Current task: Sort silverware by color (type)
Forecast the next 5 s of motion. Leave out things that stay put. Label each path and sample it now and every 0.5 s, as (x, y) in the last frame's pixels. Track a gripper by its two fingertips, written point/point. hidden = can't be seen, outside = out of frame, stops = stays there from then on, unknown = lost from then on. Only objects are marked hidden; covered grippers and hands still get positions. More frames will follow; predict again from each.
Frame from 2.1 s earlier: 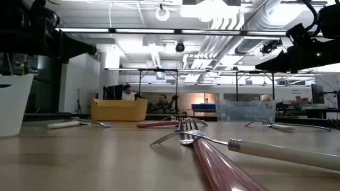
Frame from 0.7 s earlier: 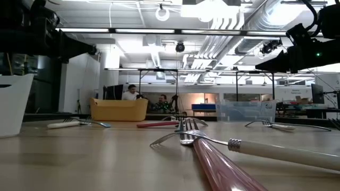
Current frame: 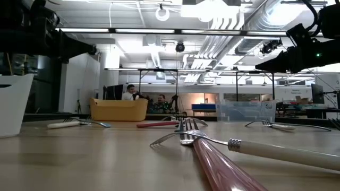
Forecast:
all-metal silver fork: (288, 125) (288, 125) (288, 125) (288, 125) (288, 125) (284, 119) (254, 93) (212, 63) (195, 46) (189, 33) (190, 27)
robot's left gripper: (93, 48)/(93, 48) (93, 48)/(93, 48) (93, 49)/(93, 49) (93, 49)/(93, 49) (93, 49)/(93, 49) (93, 50)/(93, 50) (93, 49)/(93, 49) (97, 41)/(97, 41) (114, 32)/(113, 30) (156, 17)/(155, 13) (189, 18)/(189, 13)
robot's right gripper: (256, 68)/(256, 68) (255, 50)/(255, 50) (250, 63)/(250, 63) (267, 103)/(269, 105) (289, 127)/(291, 127) (290, 128)/(290, 128) (252, 92)/(252, 92) (201, 59)/(201, 60) (187, 45)/(187, 46) (186, 34)/(186, 34) (186, 32)/(186, 32)

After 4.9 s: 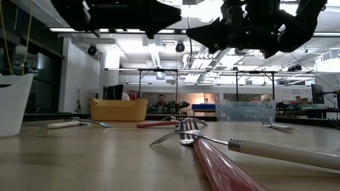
all-metal silver fork: (190, 27) (190, 27) (181, 34) (154, 55) (130, 77) (125, 103) hidden hidden hidden hidden hidden
robot's left gripper: (182, 18)/(182, 12) (195, 17)/(195, 13) (195, 13)/(195, 13) (154, 43)/(154, 43) (129, 82)/(130, 82) (125, 106)/(125, 106) (125, 106)/(125, 106) (131, 88)/(131, 88) (139, 69)/(139, 69) (145, 84)/(145, 83) (160, 113)/(163, 114)
robot's right gripper: (186, 32)/(186, 33) (186, 33)/(186, 33) (186, 32)/(185, 34) (186, 47)/(186, 50) (187, 55)/(187, 55) (187, 55)/(187, 55) (187, 56)/(187, 56) (189, 66)/(189, 66) (194, 80)/(195, 81) (198, 80)/(199, 81) (199, 80)/(199, 80)

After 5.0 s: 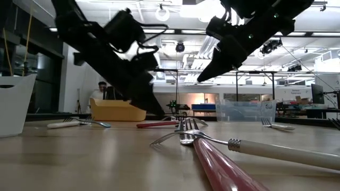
red-handled fork: (172, 123) (171, 123) (168, 114) (159, 94) (165, 40) (166, 31) (167, 29) (181, 39) (223, 108) (231, 121) (231, 121)
pink-handled fork: (178, 121) (178, 121) (178, 121) (178, 121) (178, 121) (178, 121) (178, 121) (177, 121) (171, 120) stops
robot's left gripper: (161, 114)/(165, 115) (166, 127)/(168, 128) (163, 124)/(164, 124) (155, 95)/(156, 94) (164, 43)/(164, 41) (167, 34)/(167, 32) (167, 34)/(167, 31) (165, 51)/(167, 44) (165, 53)/(166, 47) stops
robot's right gripper: (198, 80)/(199, 80) (199, 80)/(199, 81) (199, 81)/(199, 81) (206, 80)/(207, 81) (184, 28)/(185, 35) (173, 14)/(175, 24) (174, 17)/(174, 18) (187, 22)/(187, 22) (210, 53)/(210, 53) (221, 100)/(226, 100) (226, 120)/(231, 118)

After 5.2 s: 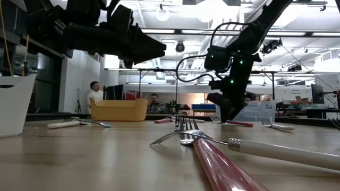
red-handled fork: (231, 121) (233, 108) (237, 97) (246, 101) (250, 108) (249, 117) stops
robot's left gripper: (165, 53)/(166, 48) (165, 54)/(166, 49) (164, 55)/(166, 50) (164, 55)/(166, 50) (164, 55)/(166, 50) (164, 55)/(166, 50) (164, 58)/(166, 53) (162, 68)/(162, 63) (129, 83)/(126, 82) (103, 105)/(99, 106) (98, 118)/(92, 120)
robot's right gripper: (224, 122)/(229, 121) (225, 123)/(226, 122) (235, 90)/(235, 90) (244, 99)/(244, 98) (240, 109)/(240, 108) (239, 111)/(240, 109) (227, 83)/(227, 83) (216, 69)/(216, 69) (218, 57)/(218, 57) stops

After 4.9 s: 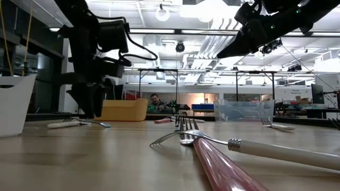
blue metallic fork: (88, 122) (88, 122) (85, 122) (82, 122) (82, 122) (82, 122) (82, 122) (83, 122) (83, 122) (85, 122) (91, 114)
white-handled fork: (71, 124) (71, 124) (71, 124) (70, 124) (70, 124) (70, 124) (70, 124) (70, 124) (70, 124) (62, 124) (59, 124)
robot's left gripper: (99, 116)/(93, 118) (98, 120)/(91, 122) (95, 121)/(88, 123) (85, 122)/(82, 122) (91, 114)/(89, 114) (89, 117)/(81, 118) (94, 122)/(86, 124) (100, 116)/(93, 117) (96, 114)/(87, 115) (90, 122)/(81, 124) (87, 129)/(84, 129)

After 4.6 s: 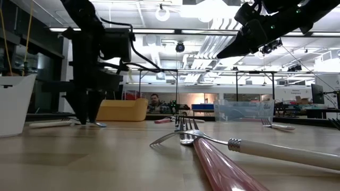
blue metallic fork: (85, 122) (92, 111) (100, 101) (76, 50) (48, 49) (18, 62) (4, 74) (2, 84) hidden hidden hidden
robot's left gripper: (93, 122)/(86, 124) (86, 129)/(85, 129) (104, 102)/(104, 102) (77, 54)/(77, 53) outside outside outside outside outside (109, 50)/(109, 50) (125, 90)/(125, 90)
robot's right gripper: (218, 57)/(218, 57) (218, 57)/(218, 57) (218, 57)/(218, 57) (218, 57)/(218, 57) (218, 57)/(218, 57) (219, 59)/(219, 59) (219, 59)/(219, 59) (220, 60)/(220, 60) (220, 61)/(220, 61) stops

